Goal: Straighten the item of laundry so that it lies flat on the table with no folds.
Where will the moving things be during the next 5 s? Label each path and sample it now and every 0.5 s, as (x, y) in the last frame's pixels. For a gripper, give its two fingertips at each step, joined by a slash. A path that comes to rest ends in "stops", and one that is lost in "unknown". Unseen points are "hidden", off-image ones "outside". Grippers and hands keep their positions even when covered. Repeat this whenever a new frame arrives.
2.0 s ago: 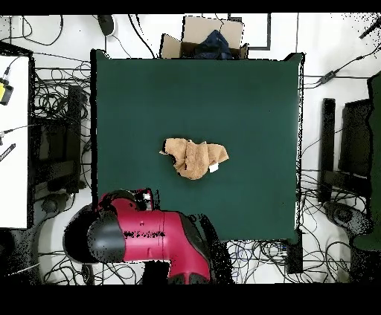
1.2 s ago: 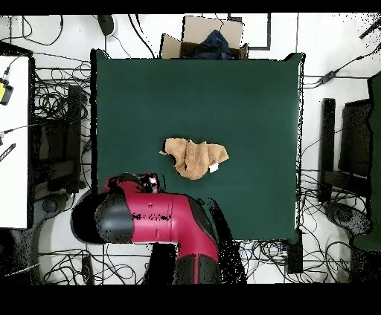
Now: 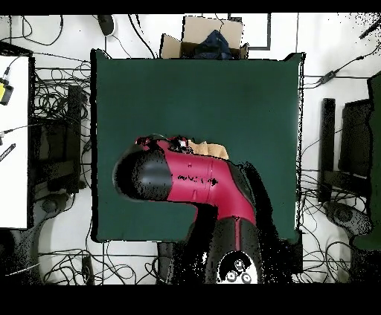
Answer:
gripper: (163, 138)/(178, 138) (168, 139)/(183, 138) (171, 138)/(185, 137) (175, 139)/(188, 138) (176, 141)/(188, 140) (181, 146)/(193, 145) (187, 152)/(199, 151) (191, 157)/(203, 156) (192, 157)/(203, 156) (193, 153)/(205, 152) (193, 151)/(205, 150)

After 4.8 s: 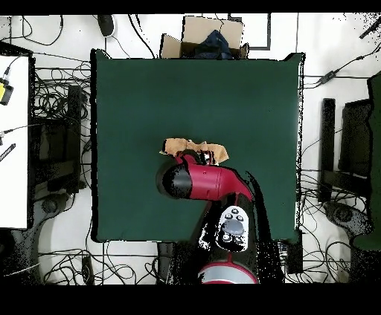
gripper: (194, 151)/(205, 151) (187, 150)/(199, 149) (171, 144)/(182, 144) (169, 153)/(181, 153) (171, 167)/(183, 168) (169, 172)/(180, 172) (174, 174)/(185, 174) (179, 173)/(190, 174) (184, 166)/(195, 167) (189, 164)/(195, 164) (194, 163)/(194, 163)

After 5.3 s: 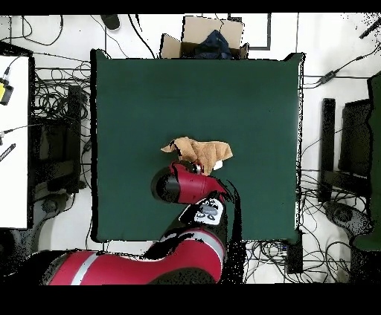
tan towel: (198, 156) (196, 155) (195, 154) (194, 154) (193, 156) (191, 157) (188, 155) (187, 152) (184, 146) stops
gripper: (194, 162)/(194, 162) (192, 163)/(192, 163) (190, 161)/(190, 161) (190, 156)/(190, 156) (189, 158)/(189, 158) (187, 160)/(187, 160) (184, 159)/(184, 159) (182, 152)/(182, 152) (179, 145)/(179, 145) (176, 144)/(176, 144) (176, 144)/(176, 144)

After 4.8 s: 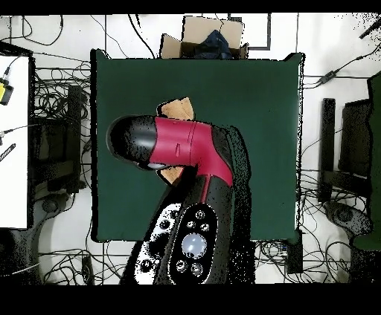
tan towel: (182, 144) (180, 145) (175, 149) (179, 153) (186, 155) (191, 155) stops
gripper: (176, 144)/(176, 144) (174, 144)/(174, 144) (169, 150)/(169, 150) (175, 156)/(175, 156) (188, 156)/(189, 156) (193, 154)/(205, 153) (195, 151)/(209, 151) (193, 143)/(206, 142) (195, 122)/(209, 124) (186, 121)/(200, 123) (174, 119)/(187, 121)

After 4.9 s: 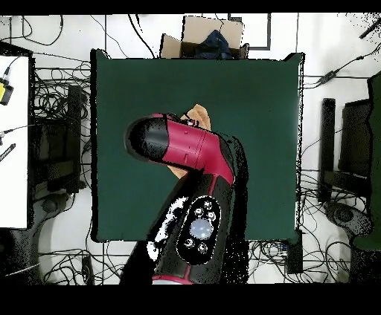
tan towel: (192, 154) (192, 154) (192, 154) (192, 154) (192, 154) (193, 153) (193, 153) (193, 152) (190, 148) (183, 138) (174, 128)
gripper: (176, 119)/(189, 122) (175, 119)/(188, 122) (174, 124)/(185, 126) (176, 127)/(187, 129) (175, 132)/(186, 134) (174, 133)/(184, 135) (174, 131)/(184, 134) (173, 130)/(184, 133) (171, 125)/(181, 129) (162, 113)/(172, 117) (152, 104)/(162, 109)

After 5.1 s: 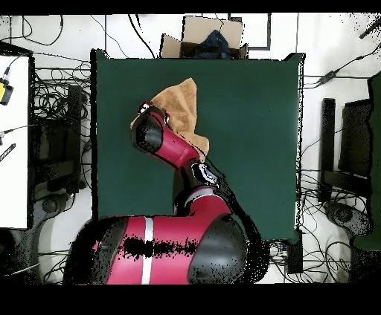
tan towel: (172, 127) (165, 123) (164, 123) (161, 122) (156, 123) (152, 126) (145, 137) (135, 157) (134, 173) (145, 178) (157, 177)
gripper: (150, 102)/(160, 108) (142, 102)/(152, 107) (141, 102)/(151, 107) (140, 102)/(150, 109) (130, 105)/(138, 112) (131, 105)/(137, 114) (120, 122)/(125, 132) (103, 155)/(109, 164) (111, 178)/(118, 186) (134, 189)/(142, 195) (148, 189)/(157, 195)

